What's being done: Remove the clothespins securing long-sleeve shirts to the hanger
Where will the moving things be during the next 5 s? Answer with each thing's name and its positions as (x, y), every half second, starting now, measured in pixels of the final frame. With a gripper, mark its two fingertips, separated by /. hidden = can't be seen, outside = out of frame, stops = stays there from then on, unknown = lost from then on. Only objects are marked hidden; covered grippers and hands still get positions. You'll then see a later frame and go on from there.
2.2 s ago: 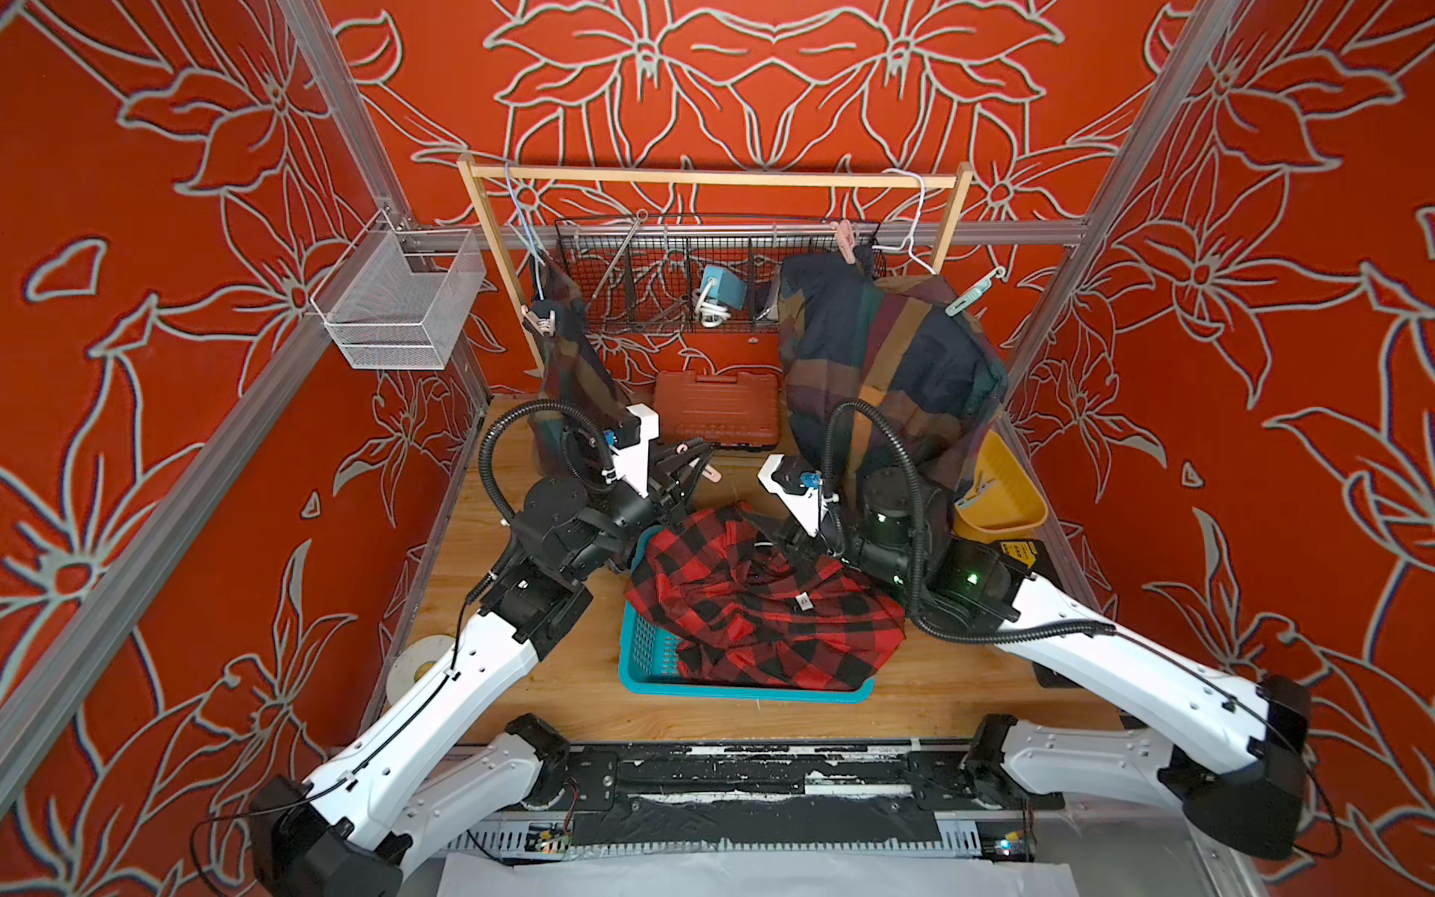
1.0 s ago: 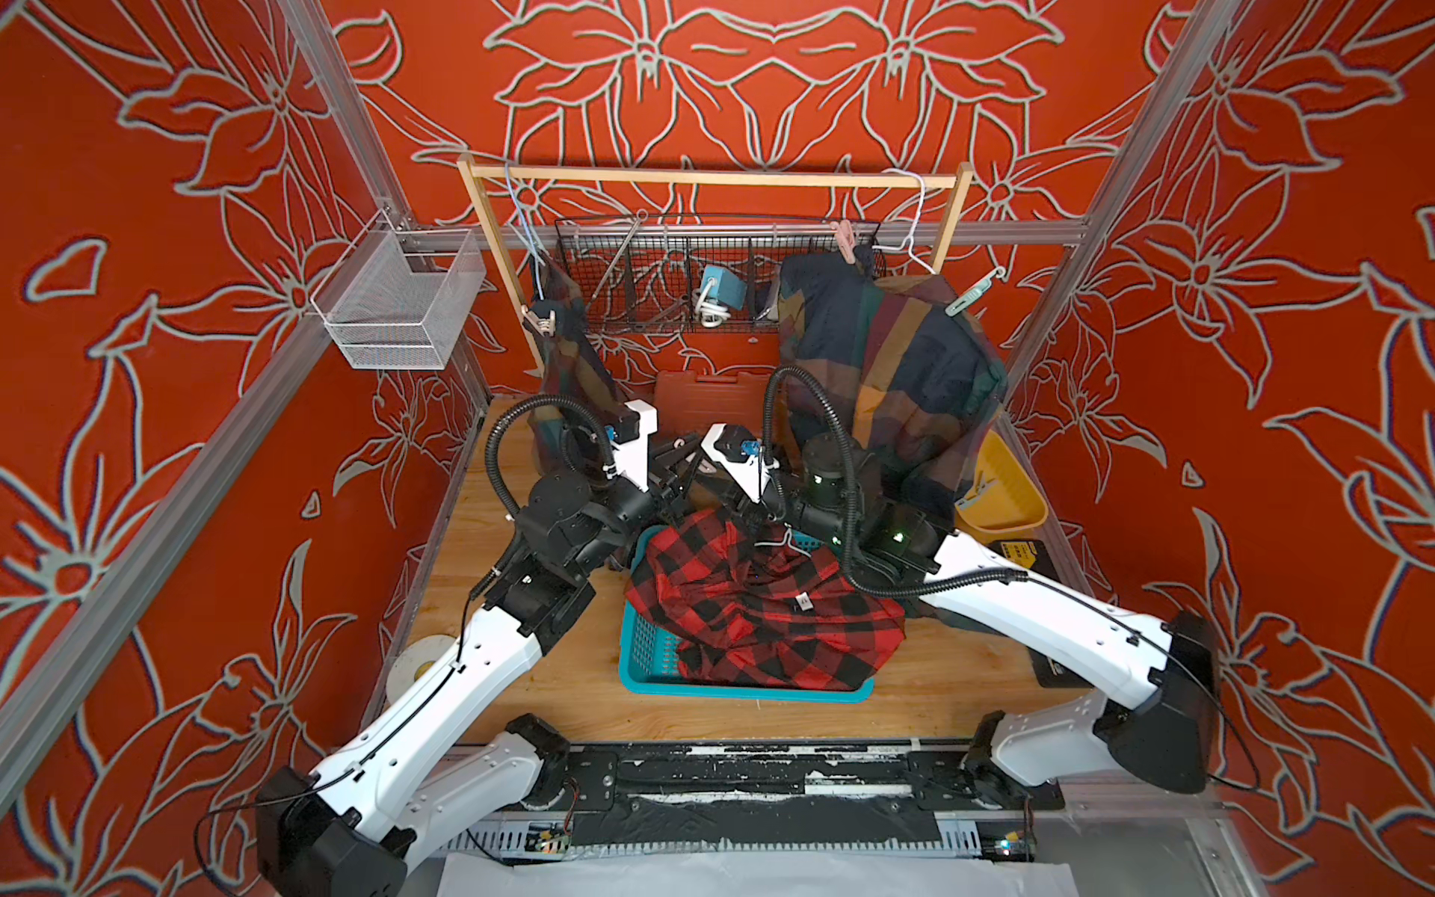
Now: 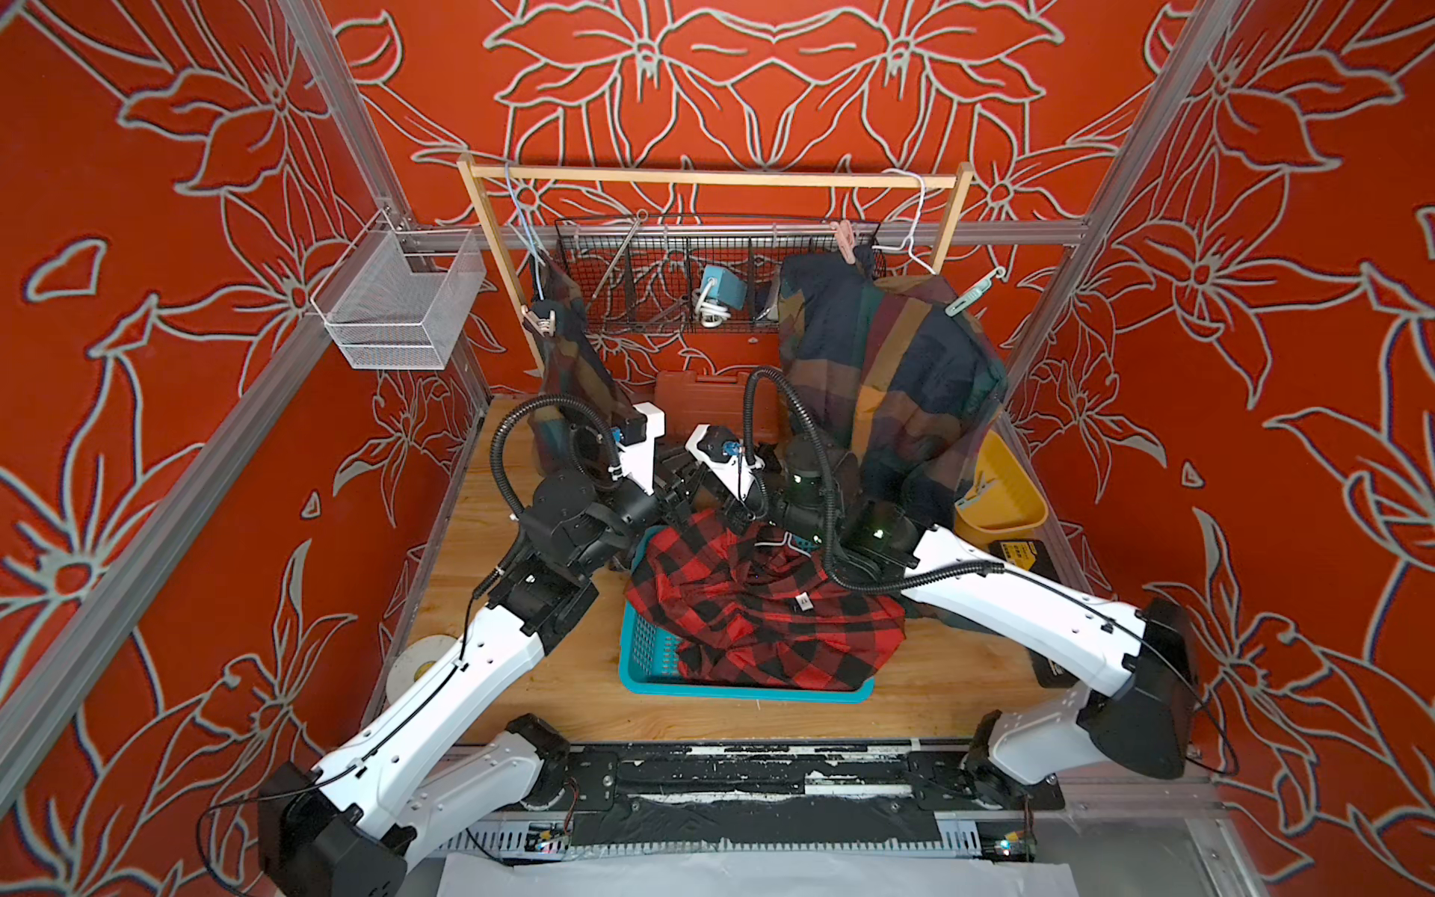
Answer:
pale pink clothespin: hidden hidden (905, 485) (987, 514) hidden hidden (980, 489) (980, 489) (980, 489) (980, 489) hidden
left gripper: (706, 453)/(711, 464) (678, 427)/(720, 458) (668, 418)/(723, 452) (668, 415)/(720, 444) (670, 415)/(723, 446) (670, 416)/(723, 446) (669, 417)/(722, 446) (670, 418)/(723, 447) (672, 418)/(726, 448) (674, 419)/(728, 448) (674, 437)/(722, 465)
right gripper: (688, 471)/(693, 480) (781, 478)/(787, 486) (895, 494)/(901, 502) (975, 514)/(980, 525) (968, 484)/(976, 499) (963, 493)/(969, 517) (959, 513)/(961, 547) (920, 523)/(920, 556) (857, 528)/(859, 553) (795, 533)/(797, 550) (800, 516)/(803, 531)

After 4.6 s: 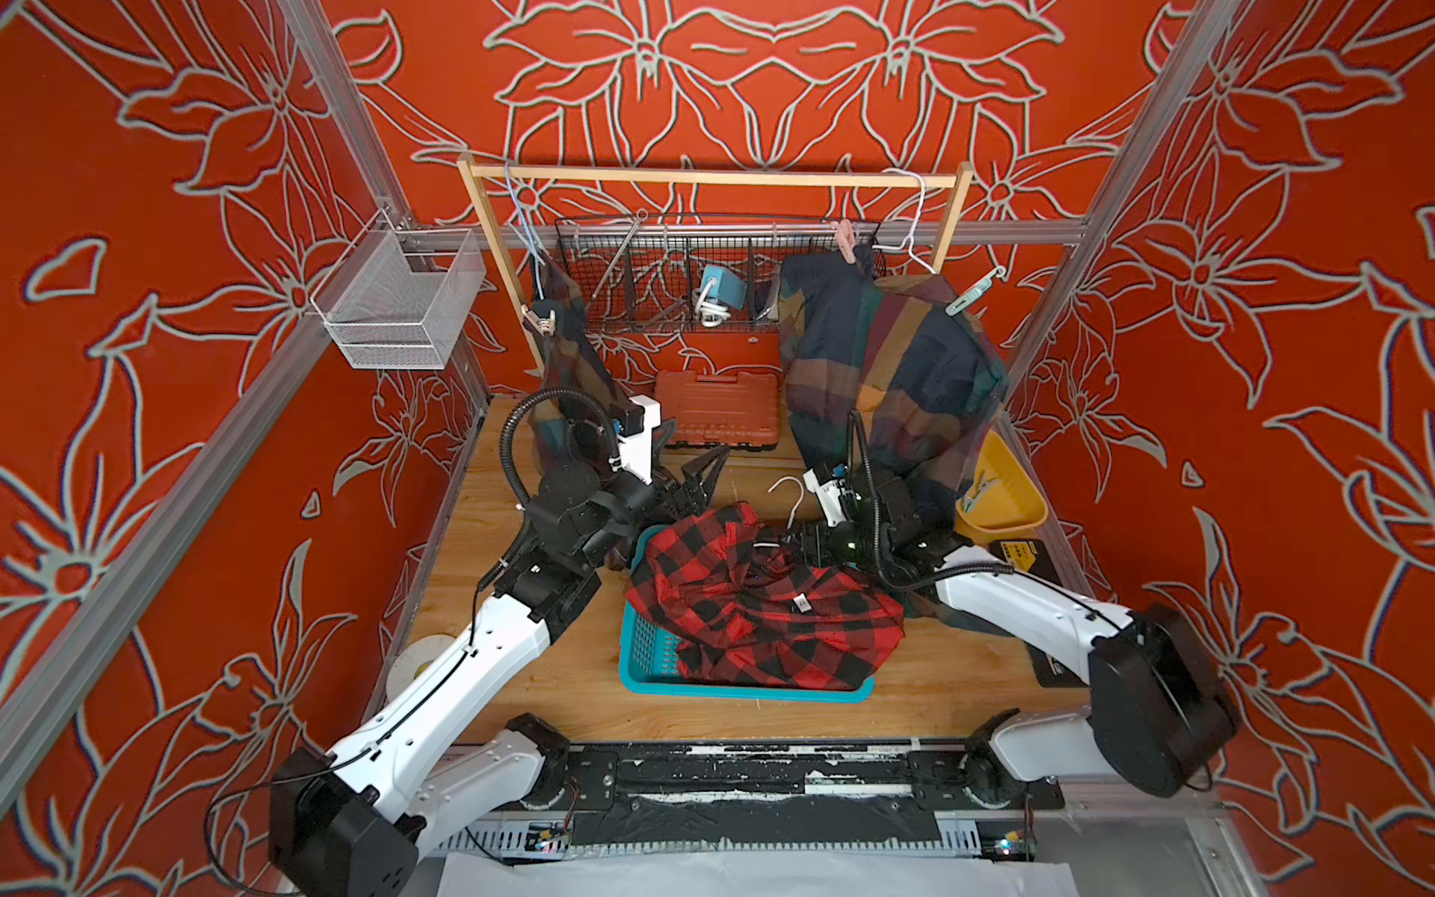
red and black plaid shirt: (765, 603) (777, 598) (790, 593) (803, 588) (807, 586) (809, 584) (799, 580) (787, 579) (786, 587) stops
white wire hanger: (783, 545) (804, 528) (826, 512) (848, 496) (853, 493) (857, 489) (856, 488) (849, 488) (835, 490) (814, 498) (803, 504)
left gripper: (675, 419)/(729, 449) (674, 441)/(720, 469) (673, 463)/(712, 490) (673, 484)/(704, 511) (687, 496)/(715, 521) (693, 498)/(718, 520) (679, 487)/(694, 502) (665, 492)/(672, 504) (671, 492)/(690, 509) (686, 460)/(733, 491) (718, 477)/(750, 512)
right gripper: (783, 534)/(785, 549) (805, 511)/(807, 526) (827, 489)/(830, 503) (850, 466)/(852, 480) (857, 465)/(859, 478) (862, 461)/(864, 475) (869, 461)/(871, 474) (879, 463)/(881, 477) (870, 465)/(872, 478) (841, 471)/(843, 482) (831, 473)/(834, 485)

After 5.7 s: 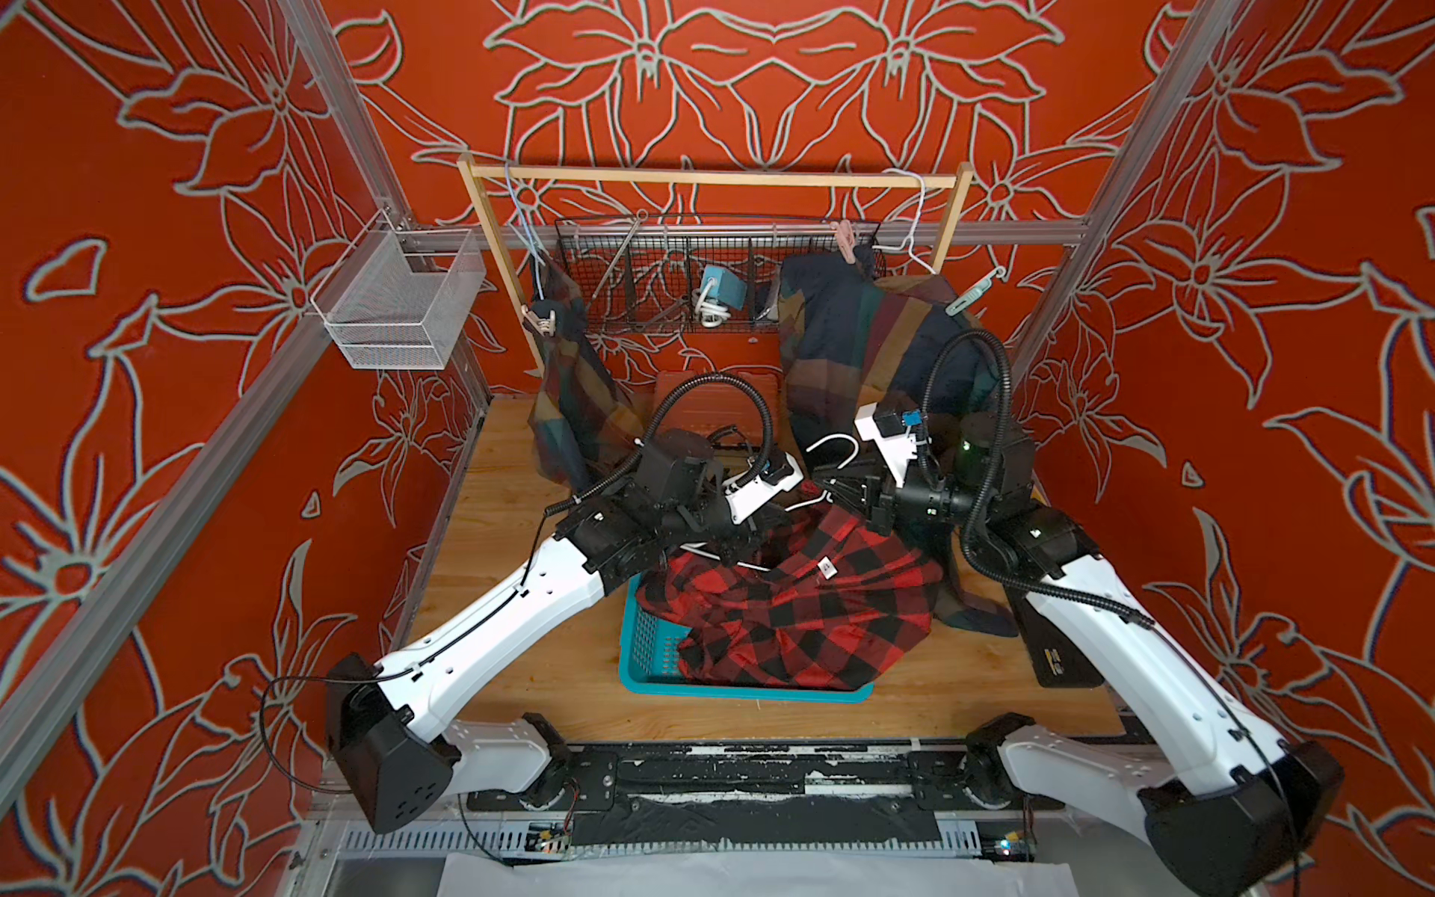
red and black plaid shirt: (792, 597) (787, 599) (785, 599) (783, 599) (783, 599) (782, 599) (781, 599) (779, 599) (770, 600) (761, 603) (755, 605)
white wire hanger: (787, 514) (783, 505) (771, 496) (756, 471) (757, 467) (755, 460) (750, 450) stops
left gripper: (762, 502)/(774, 540) (742, 507)/(749, 534) (709, 520)/(715, 531) (703, 488)/(693, 520) (711, 483)/(693, 517) (712, 477)/(693, 509) (706, 465)/(696, 485) (703, 457)/(699, 471) stops
right gripper: (818, 475)/(821, 489) (823, 482)/(825, 514) (868, 498)/(877, 531) (898, 556)/(899, 588) (895, 577)/(896, 608) (901, 575)/(900, 604) (890, 590)/(892, 617) (885, 600)/(889, 627) (850, 584)/(854, 609) (796, 591)/(804, 613) (763, 614)/(775, 636)

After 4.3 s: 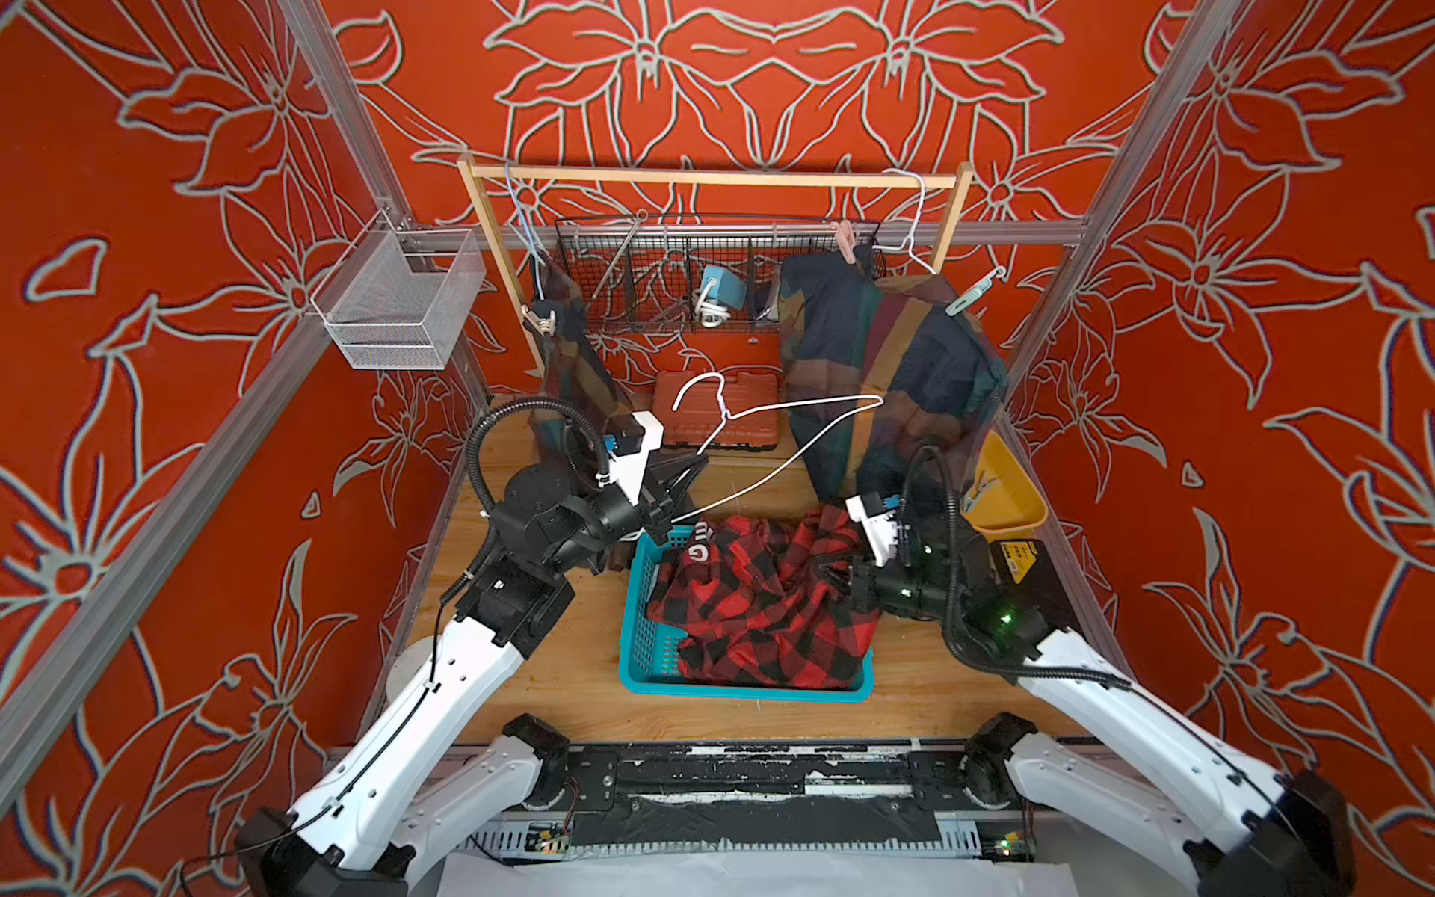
white wire hanger: (749, 440) (747, 437) (751, 444) (779, 453) (791, 462) (789, 469) (785, 473) (797, 461) (823, 434) (807, 379) (762, 315)
left gripper: (704, 455)/(700, 469) (704, 453)/(700, 466) (706, 457)/(702, 471) (731, 453)/(730, 465) (745, 456)/(743, 467) (745, 462)/(744, 473) (742, 466)/(742, 475) (731, 446)/(742, 473) (688, 415)/(721, 460) (641, 404)/(685, 443) (619, 404)/(666, 435)
right gripper: (823, 572)/(827, 594) (756, 619)/(769, 641) (774, 605)/(785, 628) (854, 525)/(840, 556) (887, 468)/(865, 502) (874, 460)/(861, 489) (865, 464)/(861, 484) (878, 478)/(878, 490) (907, 478)/(909, 490) (887, 429)/(890, 443) (836, 368)/(840, 382)

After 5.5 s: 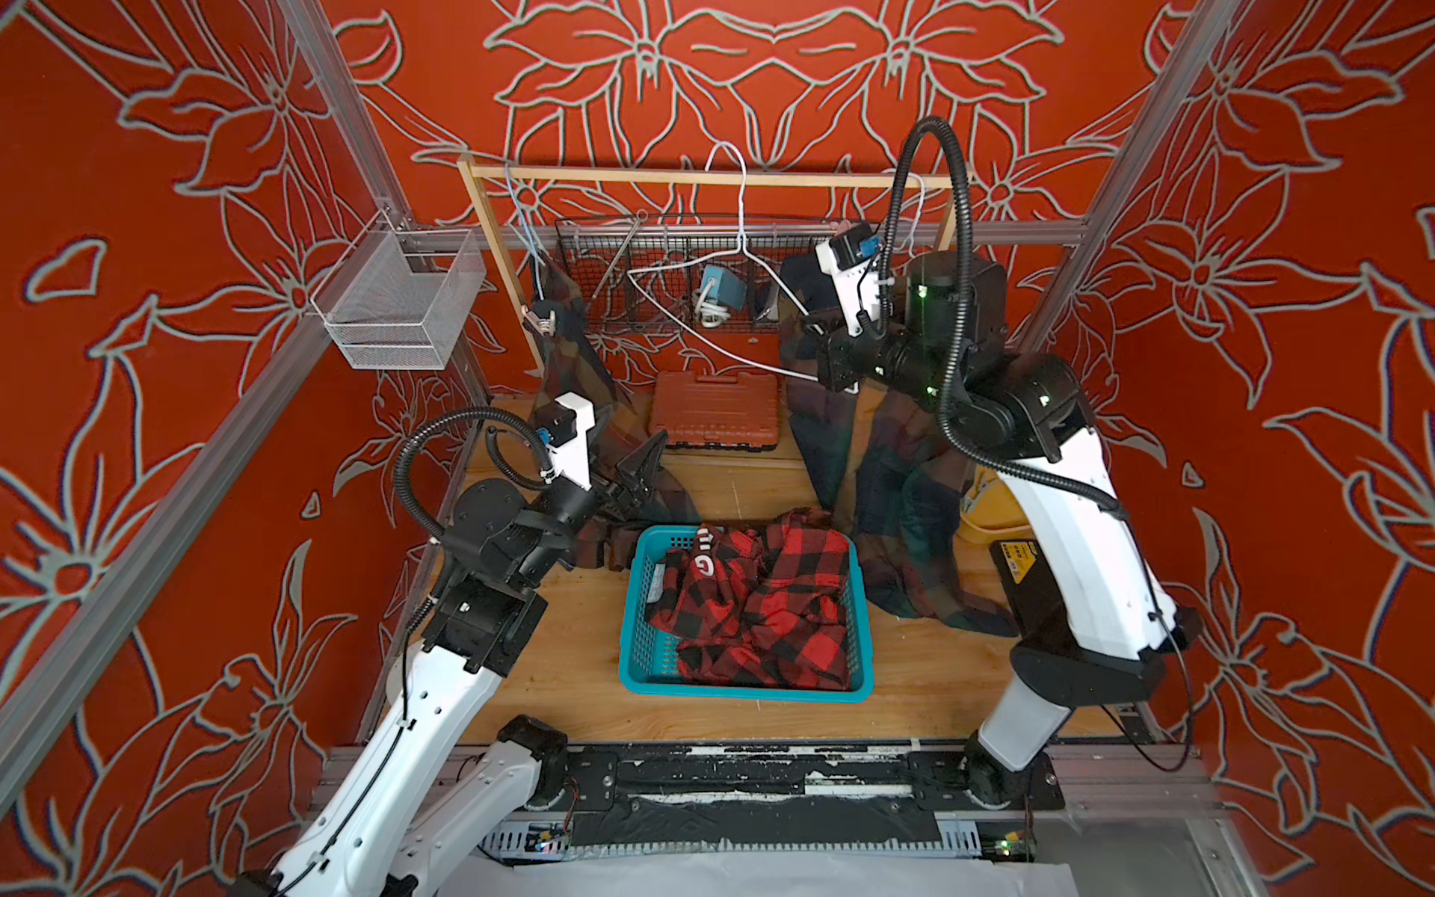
white wire hanger: (738, 276) (717, 288) (711, 280) (718, 260) (720, 270) (713, 277) (704, 281) (701, 284) (708, 283) stops
right gripper: (803, 330)/(807, 343) (780, 334)/(784, 347) (772, 327)/(777, 341) (779, 310)/(783, 324) (776, 315)/(780, 329) (773, 322)/(771, 345) (865, 332)/(869, 367) (945, 339)/(959, 375) (948, 337)/(962, 368) (953, 333)/(959, 347) (963, 339)/(968, 351)

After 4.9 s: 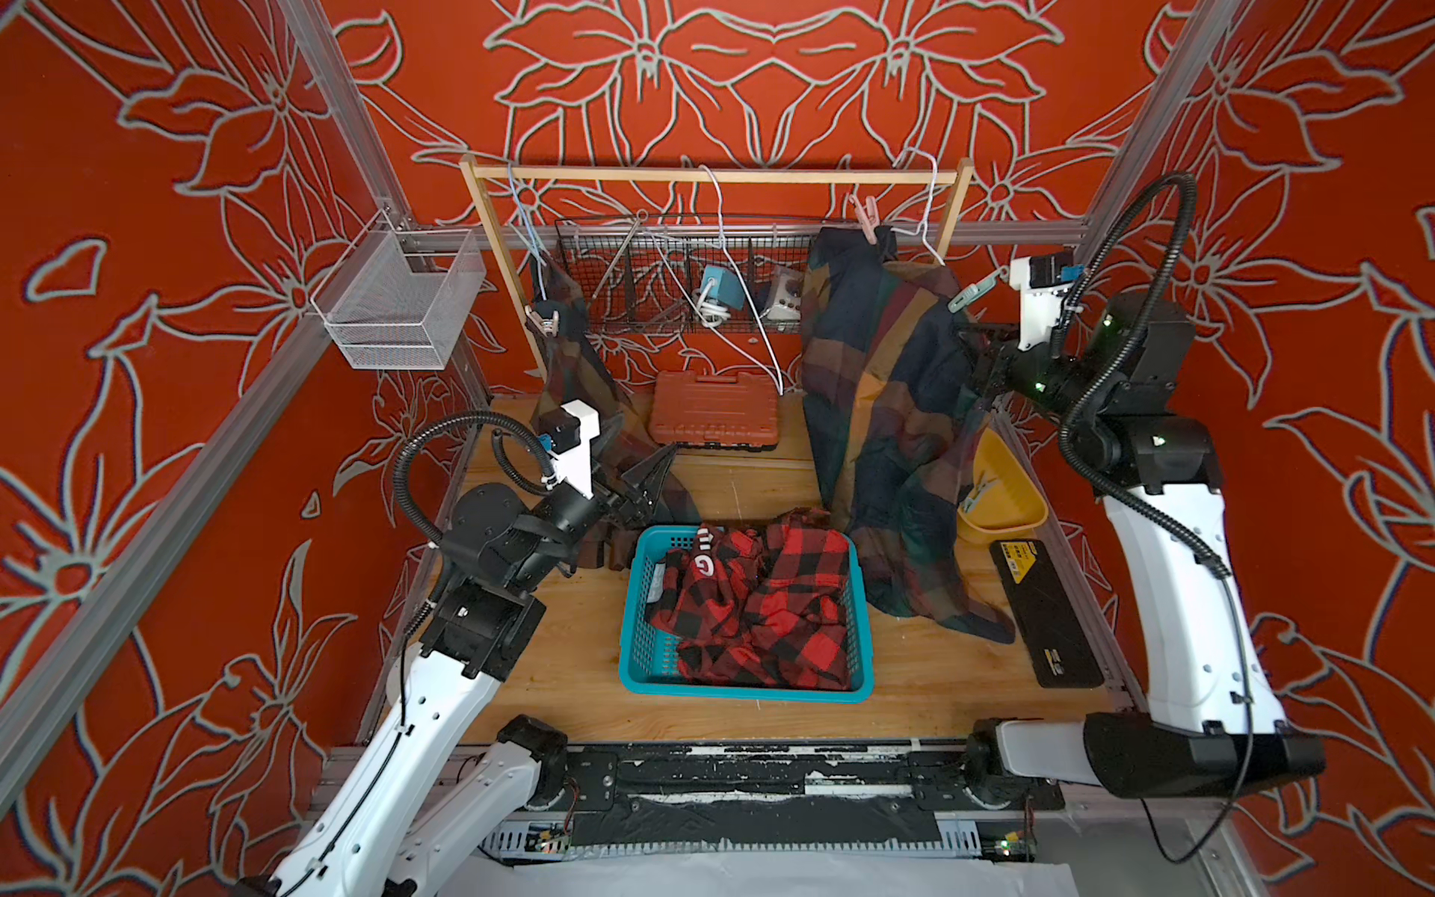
white wire hanger: (717, 280) (709, 283) (711, 283) (714, 283) (707, 284) (709, 283) (700, 285) (684, 283) hidden (706, 283) (706, 283)
multicolor dark plaid shirt: (897, 422) (904, 437) (915, 449) (910, 459) (906, 466) (896, 438) (879, 381) (833, 315) (726, 342) (695, 431) (722, 505)
white wire hanger: (913, 256) (924, 278) (944, 296) (937, 322) (929, 340) (939, 313) (948, 242) (938, 154) (816, 151) (726, 266) (747, 377)
pink clothespin: (865, 218) (874, 238) (890, 244) (878, 268) (867, 282) (865, 248) (863, 175) (829, 65) (695, 73) (636, 227) (682, 350)
mint green clothespin: (975, 289) (991, 323) (1018, 350) (1015, 383) (1015, 408) (1031, 392) (1045, 332) (1052, 261) (950, 241) (843, 321) (841, 417)
left gripper: (626, 408)/(675, 446) (643, 419)/(693, 453) (726, 457)/(769, 493) (769, 463)/(798, 485) (804, 449)/(823, 461) (826, 431)/(839, 446) (857, 417)/(870, 440) (892, 382)/(905, 402) (885, 389)/(892, 414) (812, 446)/(816, 474) (749, 498)/(780, 518)
right gripper: (960, 330)/(964, 343) (973, 363)/(978, 374) (995, 390)/(1000, 401) (984, 418)/(988, 431) (974, 440)/(979, 451) (983, 425)/(984, 436) (989, 370)/(989, 381) (981, 310)/(978, 322) (893, 296)/(891, 307) (812, 367)/(812, 376) (823, 451)/(823, 460)

